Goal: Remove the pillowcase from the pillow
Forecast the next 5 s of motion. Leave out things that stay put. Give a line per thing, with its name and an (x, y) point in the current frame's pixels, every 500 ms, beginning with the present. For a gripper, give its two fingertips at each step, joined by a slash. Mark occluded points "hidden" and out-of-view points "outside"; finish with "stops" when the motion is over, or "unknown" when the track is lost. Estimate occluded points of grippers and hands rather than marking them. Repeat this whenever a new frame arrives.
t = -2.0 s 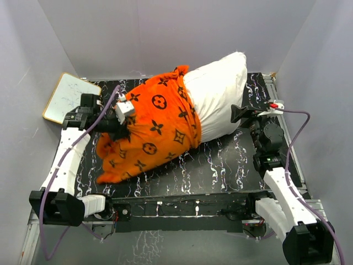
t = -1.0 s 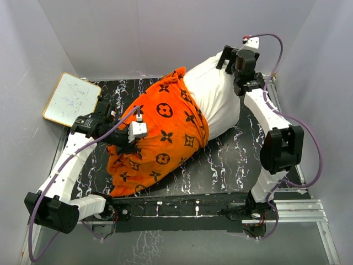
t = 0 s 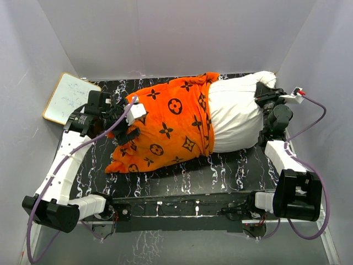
white pillow: (197, 118) (196, 118) (196, 118) (197, 119) (194, 122) (193, 125) (195, 125) (213, 118) (213, 117) (209, 115) (207, 118)
orange patterned pillowcase: (167, 124) (164, 125) (163, 125) (157, 123) (151, 123) (143, 123) (143, 124) (179, 112) (181, 110) (177, 109) (174, 108)
robot's left gripper: (128, 119)/(136, 137) (113, 119)/(121, 135) (119, 126)/(119, 127) (95, 110)/(95, 111) (82, 106)/(82, 107) (69, 106)/(70, 107) (70, 106)/(71, 107) (111, 127)/(120, 143) (132, 136)/(136, 152) (137, 139)/(137, 140) (135, 110)/(135, 111)
robot's right gripper: (259, 82)/(260, 83) (256, 80)/(257, 80) (256, 79)/(257, 80) (265, 84)/(266, 85) (265, 92)/(266, 94) (267, 102)/(267, 104) (267, 102)/(268, 104) (292, 106)/(293, 108) (287, 103)/(288, 104) (262, 93)/(277, 105) (258, 100)/(274, 113)

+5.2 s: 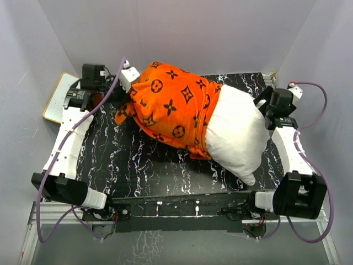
white pillow: (206, 119) (203, 108) (203, 106) (203, 105) (202, 104) (201, 99) (201, 100) (199, 102) (208, 109) (211, 110) (211, 110)
orange patterned pillowcase: (173, 107) (172, 95) (172, 94) (172, 93) (171, 92) (170, 92) (164, 96) (158, 101) (175, 114) (179, 118) (179, 118)
robot's left gripper: (132, 99)/(133, 99) (127, 58)/(128, 59) (123, 48)/(124, 49) (123, 51)/(124, 52) (127, 55)/(127, 56) (115, 65)/(115, 66) (82, 74)/(83, 74) (58, 67)/(59, 67) (122, 119)/(130, 136) (139, 144)/(145, 162) (139, 149)/(139, 150)
robot's right gripper: (255, 100)/(271, 113) (242, 98)/(262, 108) (229, 129)/(248, 134) (230, 146)/(248, 155) (227, 143)/(228, 144) (254, 114)/(256, 115) (259, 112)/(260, 113) (255, 109)/(256, 110) (271, 116)/(271, 118) (271, 115)/(271, 116) (271, 113)/(271, 115)

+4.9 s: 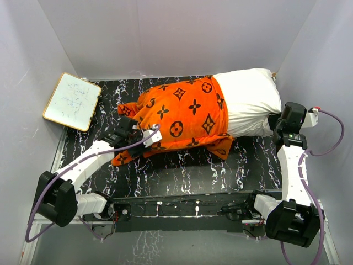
white pillow: (211, 110) (211, 110) (207, 98) (204, 100) (197, 105) (212, 109) (210, 109) (207, 108) (199, 104) (186, 110) (183, 114)
orange patterned pillowcase: (179, 118) (178, 117) (175, 94) (159, 93) (144, 102) (165, 116) (163, 120) (159, 115) (153, 103) (144, 114) (143, 129)
robot's left gripper: (139, 145)/(142, 152) (140, 138)/(141, 139) (107, 70)/(108, 71) (88, 49)/(89, 49) (57, 80)/(58, 80) (111, 94)/(125, 108) (126, 106)/(138, 113) (145, 117)/(146, 118) (147, 59)/(147, 59) (147, 112)/(147, 112) (146, 153)/(146, 154)
robot's right gripper: (271, 114)/(272, 115) (271, 112)/(271, 114) (268, 112)/(268, 114) (267, 104)/(268, 106) (260, 110)/(260, 112) (271, 110)/(272, 111) (262, 111)/(263, 112) (258, 114)/(259, 115) (224, 118)/(226, 118) (213, 132)/(232, 135) (220, 63)/(242, 72)

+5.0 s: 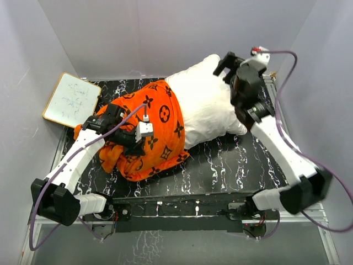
white pillow: (183, 114) (183, 116) (183, 113) (186, 110) (188, 105) (185, 92) (189, 91) (197, 102) (197, 99) (196, 97) (199, 97)
orange patterned pillowcase: (143, 130) (143, 130) (144, 130) (147, 131) (149, 129) (143, 107) (146, 100) (154, 109) (154, 108) (155, 107) (161, 108)
robot's left gripper: (146, 154)/(146, 155) (141, 157)/(141, 157) (142, 144)/(142, 144) (122, 105)/(134, 122) (118, 125)/(125, 136) (131, 115)/(132, 116) (128, 95)/(129, 96) (134, 117)/(135, 118) (132, 111)/(133, 112) (124, 118)/(135, 137) (116, 123)/(127, 141)
robot's right gripper: (220, 61)/(241, 70) (197, 70)/(214, 75) (199, 67)/(200, 68) (204, 48)/(205, 48) (218, 51)/(219, 50) (222, 47)/(223, 47) (226, 73)/(232, 72) (235, 88)/(249, 97) (235, 79)/(236, 80) (242, 75)/(244, 76) (247, 76)/(248, 77)

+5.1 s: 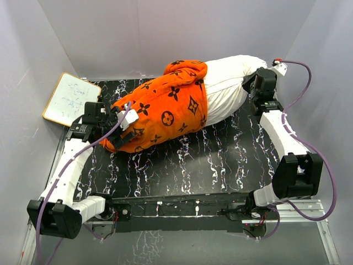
white pillow: (199, 97) (200, 96) (201, 96) (205, 97) (207, 94) (217, 98) (224, 103) (223, 103) (223, 104) (223, 104) (218, 97)
orange patterned pillowcase: (163, 108) (159, 105) (150, 104) (141, 105) (132, 95) (149, 102) (166, 115) (167, 115) (167, 115) (166, 115) (160, 99)
robot's left gripper: (119, 125)/(128, 140) (110, 115)/(111, 116) (85, 104)/(86, 105) (62, 110)/(63, 110) (52, 69)/(53, 70) (22, 57)/(23, 57) (132, 120)/(142, 133) (143, 126)/(152, 140) (145, 118)/(155, 130) (147, 124)/(147, 125) (112, 90)/(113, 90)
robot's right gripper: (247, 77)/(248, 78) (249, 81)/(250, 82) (256, 86)/(257, 88) (258, 88)/(259, 89) (265, 90)/(265, 91) (275, 93)/(276, 95) (278, 92)/(278, 94) (278, 94)/(279, 96) (278, 96)/(279, 97) stops

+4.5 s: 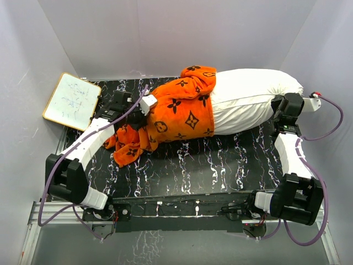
white pillow: (223, 104) (218, 96) (212, 98) (208, 100) (208, 102) (208, 102) (206, 102) (206, 102) (206, 103) (206, 103) (209, 109)
orange patterned pillowcase: (165, 115) (159, 98) (148, 102) (139, 106) (139, 110) (141, 111) (141, 111) (141, 110) (141, 110) (143, 109) (145, 109)
robot's left gripper: (146, 123)/(146, 124) (111, 89)/(112, 90) (92, 91)/(93, 91) (84, 108)/(85, 108) (81, 119)/(81, 119) (100, 97)/(114, 111) (128, 122)/(135, 137) (123, 143)/(126, 148) (122, 119)/(122, 119) (120, 120)/(135, 131) (127, 125)/(128, 125)
robot's right gripper: (278, 96)/(279, 98) (276, 97)/(276, 98) (271, 98)/(271, 99) (267, 98)/(268, 100) (264, 101)/(265, 103) (262, 97)/(262, 98) (259, 98)/(260, 99) (260, 94)/(261, 95) (263, 95)/(264, 97) (267, 93)/(268, 95) (267, 94)/(268, 95)

